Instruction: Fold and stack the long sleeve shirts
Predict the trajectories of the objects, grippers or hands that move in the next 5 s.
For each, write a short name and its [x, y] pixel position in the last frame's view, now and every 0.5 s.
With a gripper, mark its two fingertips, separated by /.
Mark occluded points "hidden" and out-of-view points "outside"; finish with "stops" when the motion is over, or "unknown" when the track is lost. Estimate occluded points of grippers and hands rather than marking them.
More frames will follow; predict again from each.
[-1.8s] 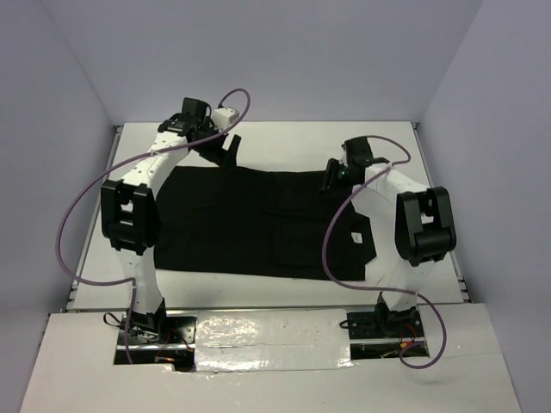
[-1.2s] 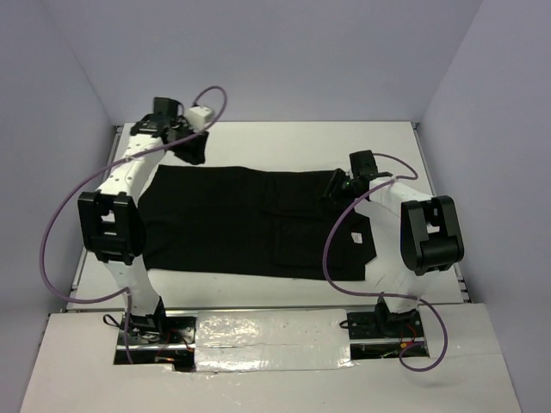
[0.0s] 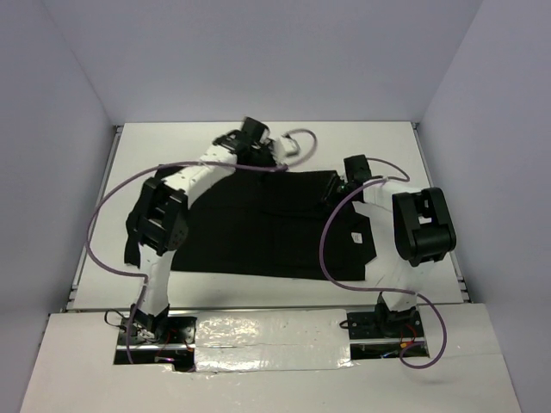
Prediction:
black long sleeve shirt: [250, 224] [250, 224] [250, 224] [250, 224] [250, 223] [250, 223] [254, 225] [258, 229] [261, 237] stops
robot's left gripper: [268, 170]/[275, 185] [149, 152]/[168, 154] [148, 170]/[167, 170] [159, 170]/[174, 169] [173, 171]/[173, 171] [169, 164]/[169, 164] [160, 176]/[160, 176] [158, 193]/[158, 193] [155, 217]/[157, 225] [153, 224]/[154, 242] [174, 241]/[174, 261]
robot's right gripper: [315, 205]/[322, 210] [308, 173]/[319, 177] [304, 172]/[316, 175] [303, 173]/[314, 176] [309, 176]/[309, 176] [316, 170]/[316, 170] [337, 168]/[337, 168] [352, 188]/[352, 188] [359, 211]/[359, 211] [347, 226]/[347, 226] [344, 226]/[344, 226]

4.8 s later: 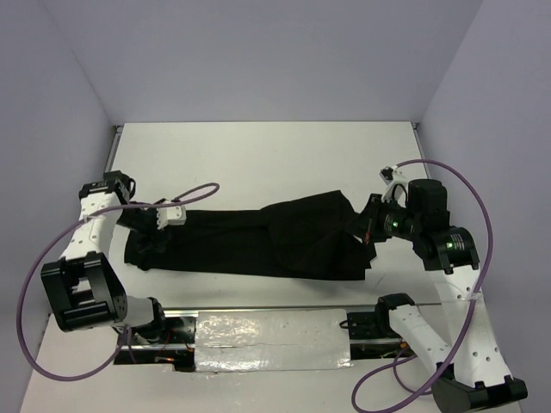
black long sleeve shirt: [263, 240] [263, 240] [263, 240] [262, 237] [259, 223] [256, 206] [258, 215] [261, 225] [258, 228] stops
robot's left gripper: [164, 230]/[165, 250] [165, 240]/[168, 258] [167, 245]/[169, 257] [174, 225]/[174, 225] [163, 166]/[163, 166] [159, 139]/[159, 139] [156, 177]/[156, 177] [155, 199]/[155, 199] [152, 202]/[152, 202] [150, 189]/[154, 213] [199, 171]/[203, 196]
robot's right gripper: [345, 227]/[345, 227] [344, 227]/[344, 227] [344, 228]/[344, 228] [344, 216]/[344, 216] [353, 128]/[353, 128] [358, 79]/[358, 79] [354, 122]/[354, 122] [359, 168]/[359, 168] [357, 193]/[357, 193] [348, 211]/[348, 211] [343, 206]/[345, 208]

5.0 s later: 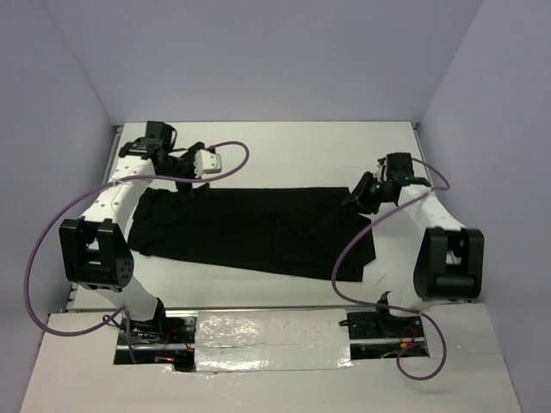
robot's left gripper: [203, 171]/[207, 196] [247, 186]/[246, 212] [254, 192]/[252, 219] [253, 192]/[251, 219] [254, 195]/[252, 221] [256, 197]/[253, 223] [271, 195]/[266, 222] [310, 215]/[309, 242] [314, 220]/[317, 246] [314, 223]/[319, 242] [311, 217]/[311, 217]
robot's right gripper: [342, 204]/[346, 208] [354, 212]/[364, 219] [355, 230]/[366, 238] [351, 234]/[359, 241] [345, 240]/[352, 247] [347, 249]/[347, 250] [344, 242]/[344, 242] [337, 223]/[337, 223] [333, 211]/[333, 211] [330, 209]/[330, 209] [333, 204]/[334, 205]

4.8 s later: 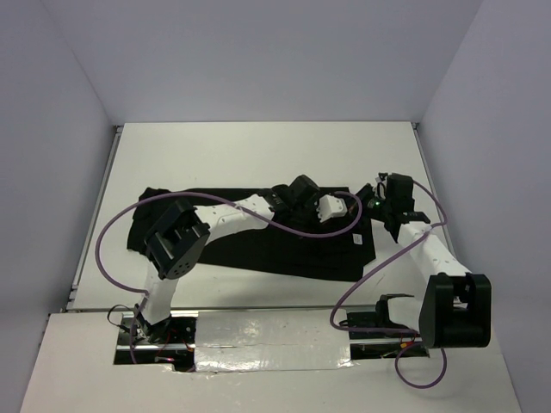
robot's left gripper: [314, 230]/[314, 230] [313, 189]/[313, 189] [311, 143]/[311, 143] [307, 135]/[307, 135] [309, 158]/[309, 158] [300, 223]/[300, 223] [292, 231]/[292, 231] [292, 230]/[292, 230] [296, 208]/[296, 208] [296, 206]/[296, 206] [297, 204]/[297, 204]
robot's right gripper: [331, 210]/[331, 210] [344, 196]/[350, 203] [355, 193]/[363, 199] [347, 192]/[350, 194] [343, 180]/[352, 184] [348, 186]/[358, 192] [319, 236]/[327, 246] [309, 232]/[315, 247] [323, 204]/[335, 202] [320, 223]/[330, 207] [308, 223]/[316, 207]

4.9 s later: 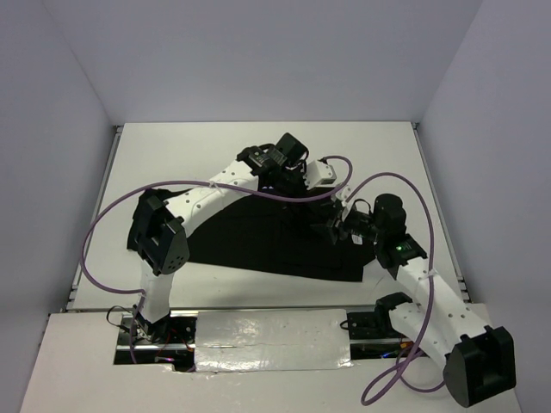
robot's left gripper: [297, 204]/[297, 204] [296, 192]/[296, 192] [295, 148]/[295, 148] [299, 151]/[299, 151] [292, 186]/[293, 197] [295, 183]/[297, 201] [301, 157]/[301, 157] [301, 155]/[301, 155] [306, 179]/[306, 179] [302, 178]/[302, 178] [294, 154]/[294, 154]
robot's right gripper: [310, 225]/[318, 207] [314, 201]/[314, 201] [325, 152]/[325, 152] [331, 145]/[331, 145] [327, 173]/[327, 173] [326, 180]/[326, 180] [328, 163]/[328, 163] [334, 150]/[334, 150] [342, 170]/[342, 170] [338, 175]/[338, 175] [326, 154]/[326, 154]

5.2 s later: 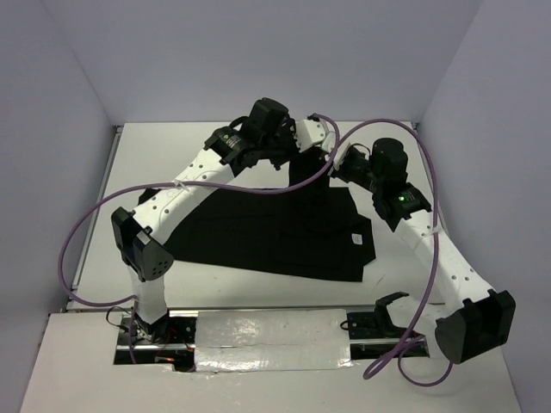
robot's left gripper: [294, 152]/[294, 152] [299, 143]/[299, 143] [297, 162]/[297, 162] [301, 161]/[301, 161] [303, 169]/[303, 169] [280, 231]/[279, 238] [279, 234]/[268, 258] [268, 197]/[278, 206] [276, 207]/[282, 211] [282, 213]/[282, 213] [280, 201]/[280, 201]
robot's right gripper: [326, 154]/[326, 154] [332, 144]/[332, 144] [328, 161]/[328, 161] [332, 156]/[332, 156] [334, 166]/[334, 166] [331, 230]/[338, 219] [327, 220]/[343, 209] [320, 213]/[330, 216] [318, 218]/[326, 222] [319, 216]/[319, 216] [324, 194]/[324, 194]

